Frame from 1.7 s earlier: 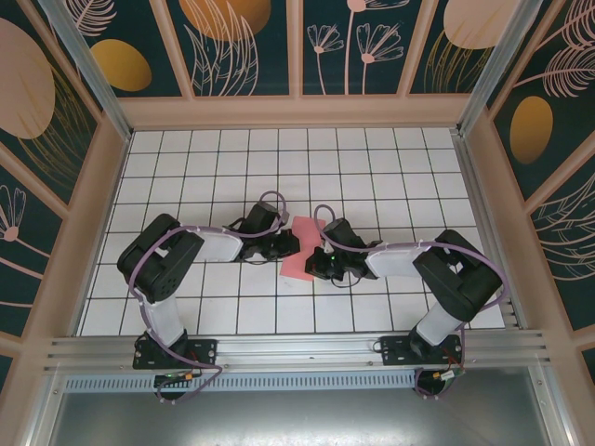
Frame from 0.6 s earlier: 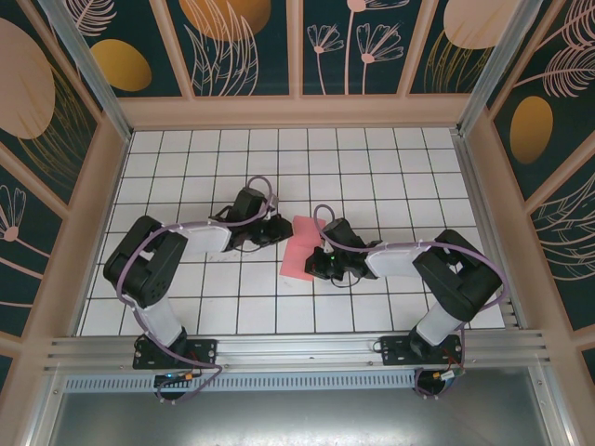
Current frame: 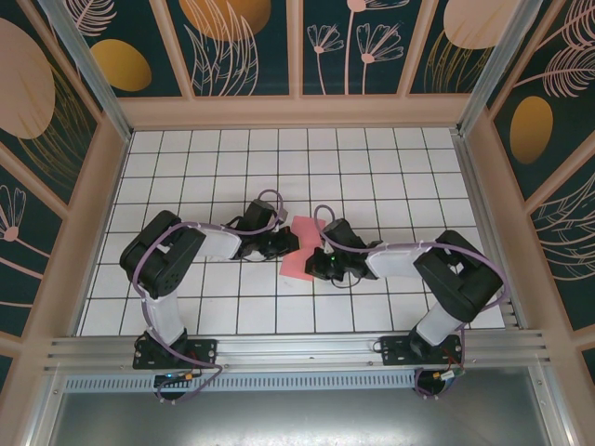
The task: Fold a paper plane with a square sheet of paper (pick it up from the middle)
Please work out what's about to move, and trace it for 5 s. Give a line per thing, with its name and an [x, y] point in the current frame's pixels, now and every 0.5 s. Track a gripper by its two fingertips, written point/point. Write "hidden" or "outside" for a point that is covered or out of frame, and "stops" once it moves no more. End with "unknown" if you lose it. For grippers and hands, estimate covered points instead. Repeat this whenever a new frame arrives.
pink folded paper: [303, 248] [302, 248] [302, 248] [302, 248] [302, 247] [302, 247] [301, 246] [314, 209] [326, 221] [323, 236] [317, 242]
robot's left gripper: [298, 247]/[299, 247] [298, 247]/[300, 246] [295, 247]/[300, 245] [295, 248]/[299, 246] [295, 248]/[299, 246] [294, 247]/[299, 245] [269, 216]/[277, 213] [220, 212]/[236, 206] [202, 227]/[228, 219] [194, 231]/[223, 222] [202, 238]/[230, 227]
robot's right gripper: [307, 271]/[307, 271] [319, 275]/[322, 277] [317, 254]/[323, 259] [313, 255]/[320, 261] [310, 253]/[316, 259] [308, 252]/[313, 256] [310, 254]/[311, 254] [317, 219]/[317, 219] [333, 227]/[333, 227] [314, 240]/[315, 240] [286, 253]/[302, 252]

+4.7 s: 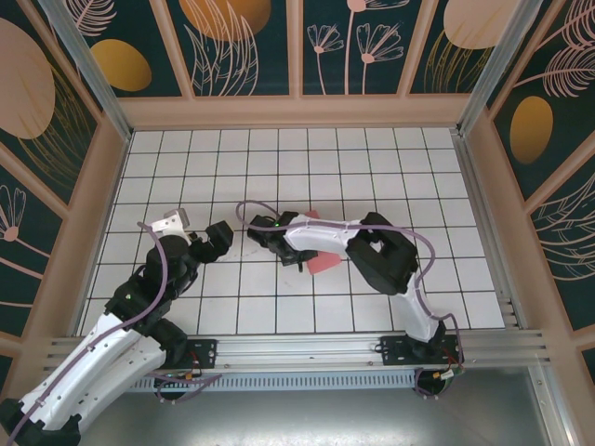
robot's left gripper: [197, 234]/[225, 224] [209, 241]/[235, 231] [234, 245]/[259, 235] [263, 230]/[279, 223] [295, 220]/[301, 217] [301, 224]/[307, 221] [299, 229]/[305, 227] stops
robot's right gripper: [305, 252]/[306, 252] [289, 243]/[300, 244] [308, 254]/[308, 254] [305, 258]/[305, 258] [337, 227]/[342, 232] [335, 248]/[342, 254] [332, 243]/[340, 248] [330, 247]/[338, 252] [324, 247]/[332, 252] [321, 244]/[329, 250] [322, 245]/[327, 248]

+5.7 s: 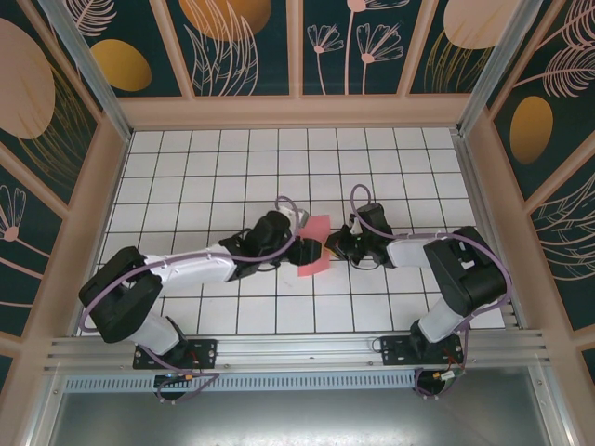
robot's left gripper: [307, 244]/[320, 248] [318, 266]/[333, 276] [318, 263]/[327, 269] [322, 265]/[322, 265] [321, 263]/[321, 263] [322, 263]/[322, 264] [321, 265]/[321, 265] [313, 260]/[313, 260] [305, 256]/[305, 256] stops
robot's right gripper: [324, 246]/[325, 246] [324, 246]/[325, 246] [324, 246]/[325, 247] [325, 247]/[326, 248] [338, 231]/[343, 235] [332, 226]/[333, 226] [321, 225]/[322, 225] stops

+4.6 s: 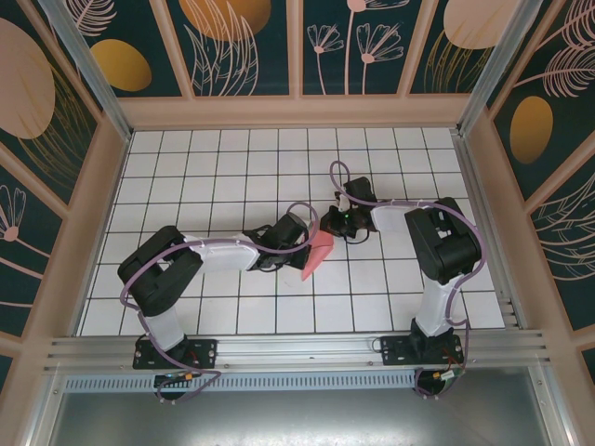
robot's right gripper: [321, 229]/[321, 229] [321, 228]/[321, 229] [335, 216]/[336, 216] [316, 260]/[316, 260] [311, 269]/[311, 270] [310, 272]/[310, 272] [308, 270]/[308, 270] [308, 272]/[308, 273] [320, 258]/[320, 258] stops

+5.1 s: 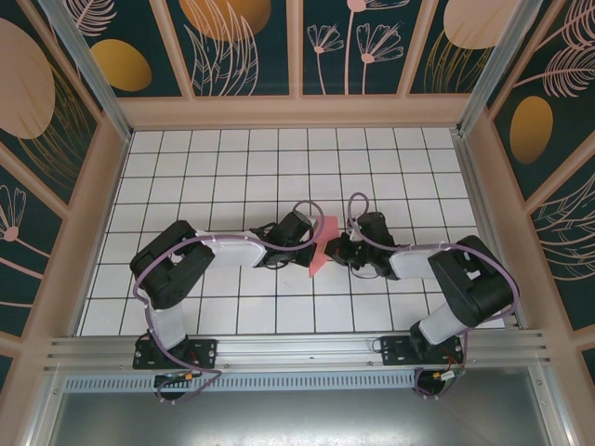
robot's right gripper: [324, 251]/[324, 251] [327, 242]/[327, 242] [327, 232]/[328, 232] [325, 230]/[326, 230] [325, 230]/[326, 230] [328, 220]/[329, 220] [331, 252]/[331, 252] [314, 268]/[314, 268] [314, 273]/[314, 273] [318, 261]/[318, 261] [314, 269]/[315, 269]

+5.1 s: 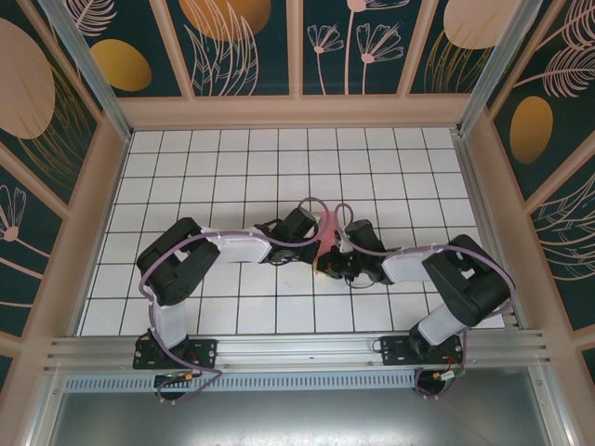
robot's right gripper: [316, 267]/[316, 267] [321, 256]/[321, 256] [323, 257]/[323, 257] [327, 249]/[327, 249] [331, 236]/[331, 237] [333, 242]/[333, 242] [333, 239]/[333, 239] [337, 228]/[337, 228] [336, 235]/[336, 235] stops

